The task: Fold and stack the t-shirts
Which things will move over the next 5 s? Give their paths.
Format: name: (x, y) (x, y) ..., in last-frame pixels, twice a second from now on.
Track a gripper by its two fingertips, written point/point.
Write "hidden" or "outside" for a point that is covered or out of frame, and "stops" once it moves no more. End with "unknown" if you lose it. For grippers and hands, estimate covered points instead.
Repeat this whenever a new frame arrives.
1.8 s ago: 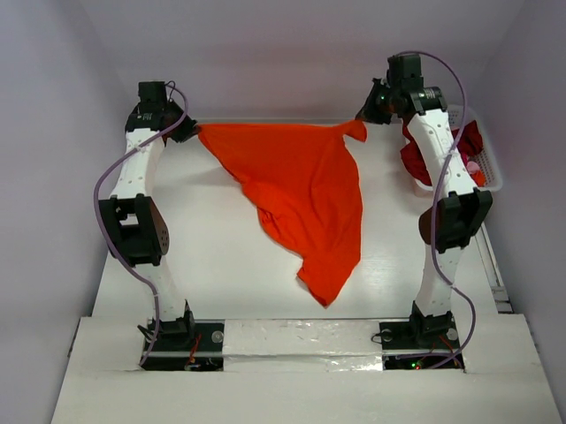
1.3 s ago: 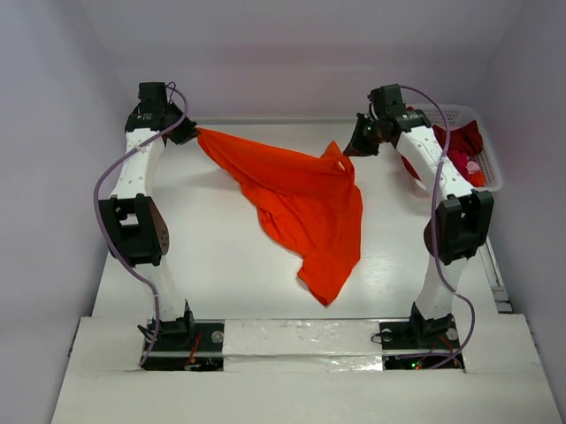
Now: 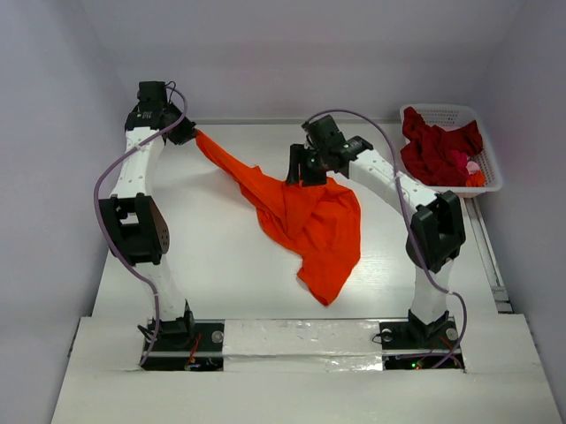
orange t-shirt: (303, 218) (303, 218) (303, 218) (303, 218) (303, 218) (303, 218) (303, 218) (303, 218) (297, 201) (289, 188) (284, 167)
robot's left gripper: (196, 134)/(197, 133) (196, 134)/(197, 133) (196, 134)/(197, 133) (197, 134)/(198, 133) (197, 134)/(198, 133) (197, 134)/(198, 133) (197, 134)/(198, 133) (197, 134)/(198, 133) (192, 125)/(193, 124) (187, 112)/(188, 111) (186, 94)/(186, 93)
robot's right gripper: (288, 184)/(303, 185) (312, 188)/(324, 188) (311, 190)/(323, 191) (306, 191)/(323, 192) (305, 191)/(320, 192) (302, 198)/(315, 199) (305, 200)/(309, 201) (308, 200)/(308, 200) (341, 147)/(341, 147) (346, 111)/(346, 111) (373, 99)/(373, 99)

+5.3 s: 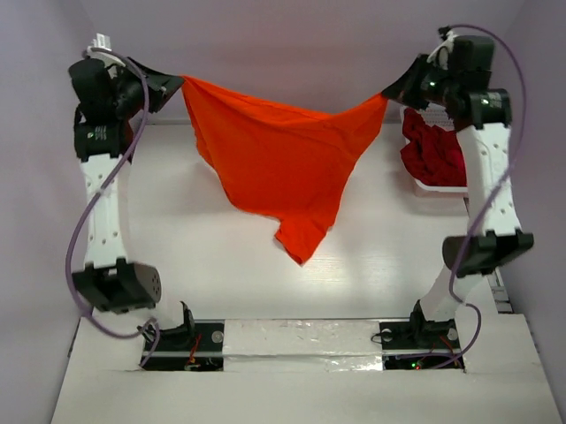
orange t-shirt: (281, 155) (302, 192) (294, 211) (287, 192) (289, 180) (311, 269) (304, 281) (304, 293) (299, 257) (290, 214) (283, 197)
robot's left gripper: (181, 79)/(182, 78) (172, 141)/(173, 141) (177, 134)/(178, 134) (186, 119)/(187, 118) (166, 133)/(167, 133) (180, 185)/(181, 186) (178, 198)/(180, 199) (158, 247)/(159, 249) (181, 147)/(182, 147) (193, 132)/(194, 131) (196, 119)/(197, 118)
robot's right gripper: (383, 92)/(383, 92) (426, 148)/(426, 148) (419, 142)/(419, 142) (371, 109)/(371, 109) (403, 136)/(403, 136) (447, 200)/(447, 200) (457, 205)/(457, 205) (467, 249)/(467, 249) (407, 156)/(407, 156) (351, 129)/(351, 129) (340, 118)/(340, 118)

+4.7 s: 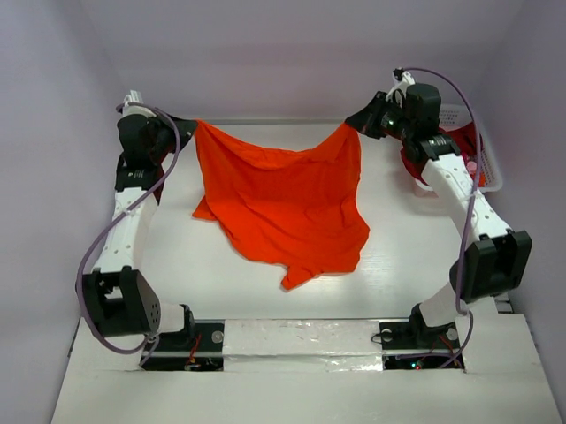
orange t-shirt: (286, 203) (281, 193) (310, 258) (282, 242) (272, 202) (283, 178) (315, 273) (292, 250) (277, 209) (281, 188) (293, 216)
robot's left gripper: (195, 123)/(196, 122) (189, 115)/(190, 114) (170, 210)/(171, 212) (187, 123)/(188, 123) (191, 129)/(191, 129) (194, 118)/(194, 117) (200, 195)/(201, 197) (201, 121)/(202, 121) (208, 127)/(208, 126) (213, 118)/(213, 117) (198, 173)/(199, 175)
robot's right gripper: (345, 120)/(345, 120) (335, 126)/(335, 126) (437, 194)/(437, 194) (356, 132)/(356, 132) (324, 123)/(324, 123) (346, 129)/(346, 129) (438, 217)/(438, 217) (352, 137)/(352, 137) (326, 137)/(326, 137) (333, 114)/(333, 114) (440, 200)/(440, 200)

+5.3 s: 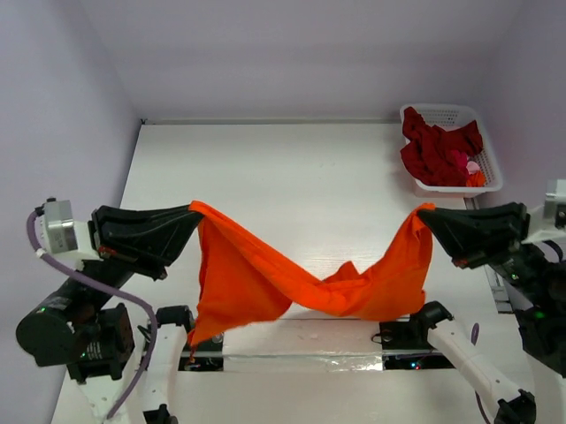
orange t-shirt: (304, 279) (268, 252) (324, 222) (291, 287) (279, 319) (290, 313) (290, 219) (285, 200) (294, 181) (284, 190) (275, 198)
robot's left gripper: (201, 198)/(202, 200) (164, 153)/(165, 153) (154, 163)/(155, 163) (144, 232)/(146, 234) (97, 341)/(98, 345) (142, 192)/(143, 193) (183, 114)/(185, 113) (187, 122)/(188, 121) (189, 115)/(190, 114) (183, 112)/(184, 111) (168, 100)/(169, 99)
robot's right gripper: (421, 202)/(421, 202) (450, 166)/(450, 166) (474, 179)/(474, 179) (485, 234)/(485, 234) (525, 273)/(525, 273) (466, 199)/(466, 199) (380, 135)/(380, 135) (333, 114)/(333, 114) (370, 88)/(370, 88) (372, 104)/(372, 104) (396, 136)/(396, 136)

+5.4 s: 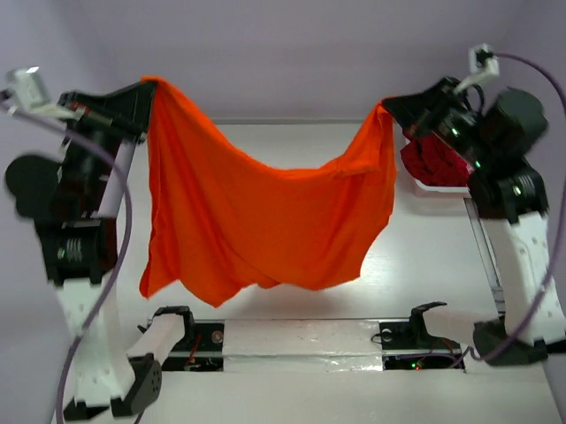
orange t-shirt: (267, 205) (287, 182) (277, 170) (277, 172) (277, 176) (277, 180) stops
robot's left gripper: (154, 75)/(155, 75) (184, 107)/(185, 106) (187, 109)/(188, 108) (182, 114)/(183, 113) (182, 125)/(183, 124) (183, 135)/(184, 134) (186, 150)/(187, 149) (187, 161)/(191, 156) (177, 175)/(195, 154) (169, 156)/(185, 135) (190, 189)/(207, 171)
robot's right gripper: (386, 96)/(386, 96) (347, 84)/(347, 84) (341, 111)/(341, 111) (338, 113)/(338, 113) (335, 126)/(335, 126) (334, 133)/(334, 133) (335, 144)/(335, 144) (334, 150)/(334, 150) (340, 155)/(351, 167) (347, 140)/(365, 155) (321, 170)/(337, 177)

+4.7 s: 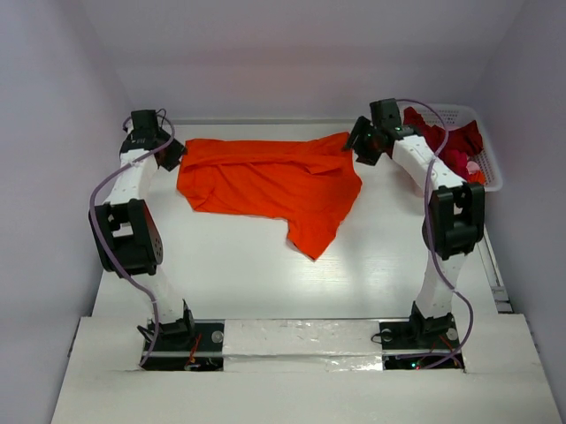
robot's left gripper: (181, 160)/(186, 154) (188, 189)/(206, 172) (190, 194)/(204, 182) (193, 196)/(203, 187) (196, 196)/(199, 193) (196, 192)/(197, 191) (195, 188)/(196, 187) stops
robot's right gripper: (340, 151)/(355, 160) (322, 177)/(338, 183) (320, 177)/(336, 184) (320, 177)/(335, 183) (320, 177)/(334, 183) (319, 182)/(336, 189) (313, 231)/(339, 236) (308, 255)/(330, 258) (301, 249)/(319, 252) (312, 244)/(324, 246) (320, 246)/(322, 246)

